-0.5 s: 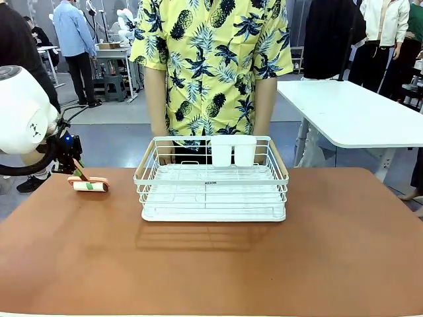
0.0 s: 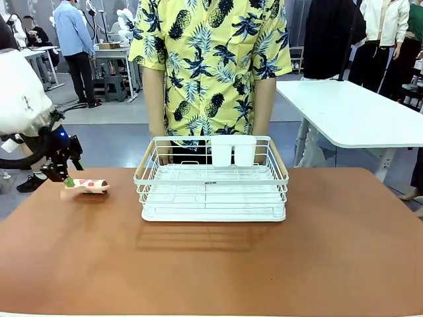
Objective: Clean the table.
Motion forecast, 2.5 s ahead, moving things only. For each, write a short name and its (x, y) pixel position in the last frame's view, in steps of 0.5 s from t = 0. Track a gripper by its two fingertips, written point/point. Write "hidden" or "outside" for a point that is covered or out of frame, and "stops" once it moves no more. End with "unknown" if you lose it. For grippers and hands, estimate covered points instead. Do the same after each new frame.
robot's left gripper: (81, 168)/(68, 186) (58, 154)/(38, 172) (59, 147)/(40, 166) stops

